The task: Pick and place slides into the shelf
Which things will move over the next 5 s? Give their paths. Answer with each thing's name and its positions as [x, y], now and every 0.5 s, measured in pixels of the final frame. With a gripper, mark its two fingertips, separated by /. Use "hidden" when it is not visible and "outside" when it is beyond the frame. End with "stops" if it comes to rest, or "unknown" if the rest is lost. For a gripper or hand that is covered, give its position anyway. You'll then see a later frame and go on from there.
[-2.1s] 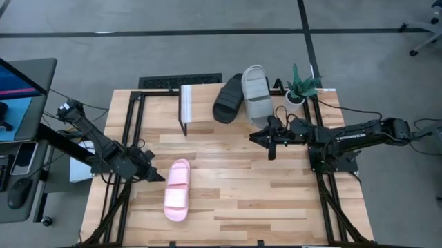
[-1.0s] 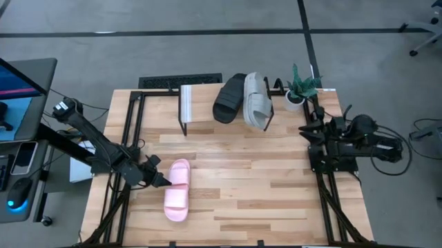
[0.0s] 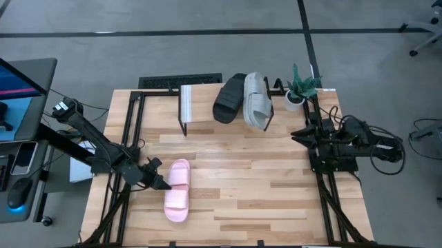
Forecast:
pink slide sandal: [178, 190] [178, 190] [178, 191] [180, 187] [182, 183] [182, 181] [182, 181] [182, 181] [182, 181] [184, 185] [186, 189]
robot's left gripper: [169, 188]/[171, 189] [167, 186]/[170, 187] [170, 186]/[173, 187] [172, 184]/[173, 185] [177, 175]/[177, 175] [182, 179]/[182, 179] [168, 171]/[168, 171] [166, 172]/[170, 174] [170, 173]/[176, 177] [175, 176]/[181, 179] [178, 177]/[181, 179]

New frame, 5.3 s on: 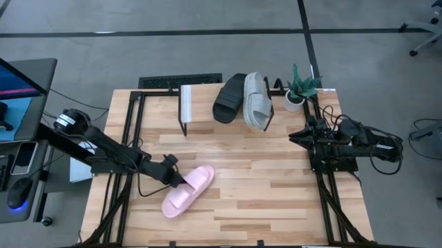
pink slide sandal: [188, 191] [191, 188] [196, 175] [195, 153] [192, 130] [189, 101] [190, 96] [192, 91] [195, 95] stops
robot's left gripper: [186, 180]/[187, 181] [189, 179]/[189, 179] [196, 175]/[196, 176] [188, 144]/[189, 144] [183, 121]/[184, 121] [179, 95]/[180, 95] [188, 83]/[188, 83] [184, 84]/[185, 83] [187, 89]/[188, 89] stops

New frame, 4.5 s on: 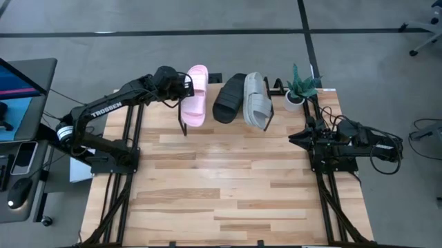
robot's left gripper: [186, 90]/[187, 90] [188, 92]/[189, 91] [191, 93]/[192, 93] [191, 94]/[192, 94] [189, 93]/[191, 93] [185, 95]/[192, 94] [185, 94]/[192, 95] [183, 92]/[190, 95] [187, 95]/[194, 98] stops

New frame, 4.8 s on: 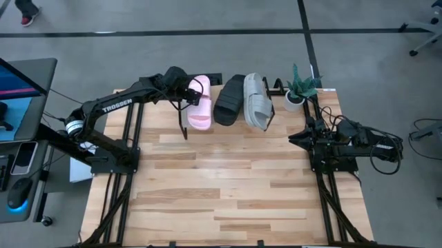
robot's left gripper: [188, 92]/[195, 94] [185, 96]/[192, 98] [186, 97]/[193, 98] [188, 96]/[194, 96] [187, 95]/[193, 96] [182, 85]/[187, 87] [162, 74]/[166, 81] [178, 115]/[177, 124] [180, 130]/[179, 138] [182, 139]/[181, 146] [178, 140]/[178, 147]

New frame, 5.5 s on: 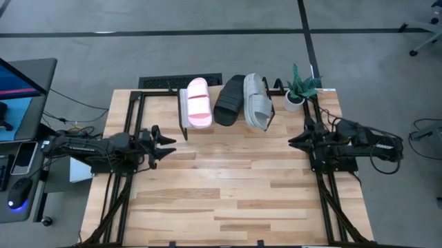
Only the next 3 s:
robot's right gripper: [289, 144]/[288, 141] [283, 146]/[283, 144] [281, 150]/[281, 149] stops

